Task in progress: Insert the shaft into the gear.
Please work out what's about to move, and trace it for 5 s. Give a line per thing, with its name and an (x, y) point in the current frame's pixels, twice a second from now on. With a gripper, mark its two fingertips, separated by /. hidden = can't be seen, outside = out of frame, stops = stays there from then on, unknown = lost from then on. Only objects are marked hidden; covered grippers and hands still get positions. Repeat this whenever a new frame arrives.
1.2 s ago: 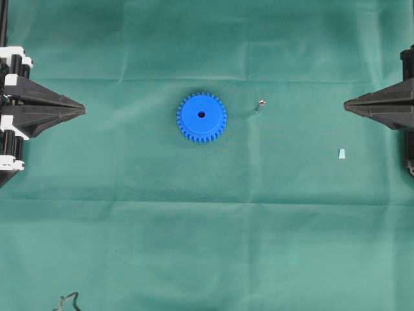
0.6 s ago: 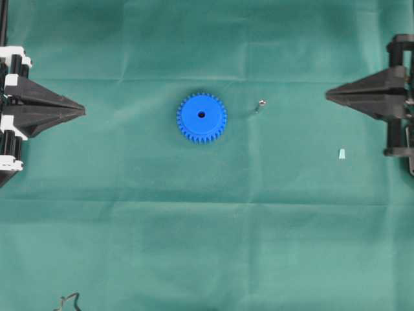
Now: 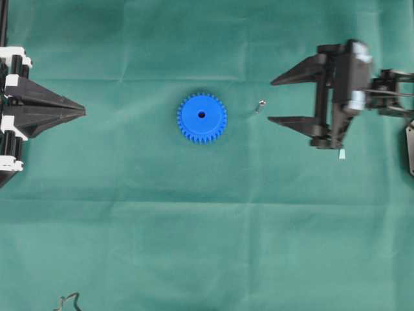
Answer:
small metal shaft: (260, 106) (260, 106) (260, 106) (260, 106) (263, 94) (230, 102) (213, 108) (201, 111) (202, 113) stops
robot's right gripper: (255, 119)/(260, 80) (243, 114)/(251, 82) (245, 106)/(249, 91) (246, 103)/(247, 96) (252, 91)/(254, 83) (218, 101)/(219, 93) (188, 109)/(189, 101) (185, 111)/(186, 103) (185, 113)/(186, 106) (187, 115)/(188, 108) (184, 127)/(190, 93)

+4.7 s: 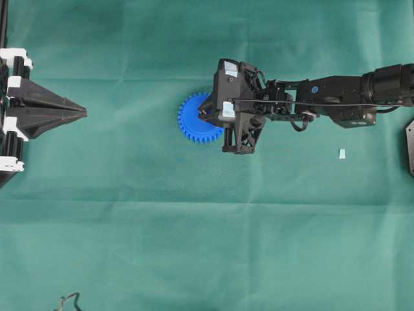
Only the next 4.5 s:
robot's right gripper: (187, 115)/(188, 108) (184, 129)/(190, 91) (191, 113)/(198, 69) (239, 113)/(246, 65) (313, 116)/(318, 65) (316, 118)/(321, 69) stops

